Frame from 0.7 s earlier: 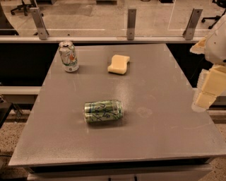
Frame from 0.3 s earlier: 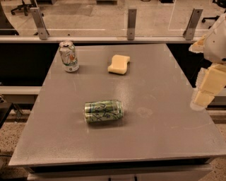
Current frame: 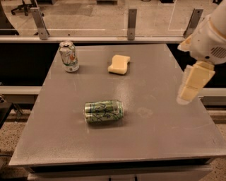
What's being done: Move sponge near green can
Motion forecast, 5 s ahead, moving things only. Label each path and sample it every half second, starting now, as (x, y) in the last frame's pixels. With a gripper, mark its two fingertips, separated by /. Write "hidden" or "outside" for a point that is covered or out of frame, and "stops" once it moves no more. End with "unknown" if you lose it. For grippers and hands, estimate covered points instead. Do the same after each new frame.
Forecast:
yellow sponge: (119, 65) (119, 65) (119, 65) (119, 65) (119, 65) (119, 65) (119, 65) (119, 65) (119, 65) (122, 68) (124, 72)
robot gripper: (182, 101)/(179, 48) (157, 93)/(158, 47) (138, 86)/(143, 46) (126, 81)/(134, 46) (117, 77)/(126, 46) (114, 77)/(122, 49) (114, 77)/(121, 52) (116, 75)/(121, 57) (118, 74)/(120, 63) (122, 73)/(123, 65) (127, 76)/(126, 69)

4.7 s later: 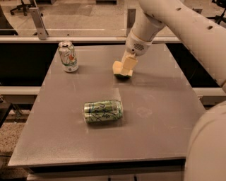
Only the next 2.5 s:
yellow sponge: (123, 70) (125, 74) (126, 78) (127, 83) (127, 89) (127, 96)
robot gripper: (124, 74)/(124, 66) (129, 77)/(127, 70) (133, 80)/(130, 74) (137, 85)/(133, 79) (137, 93)/(133, 87) (138, 100)/(134, 94)

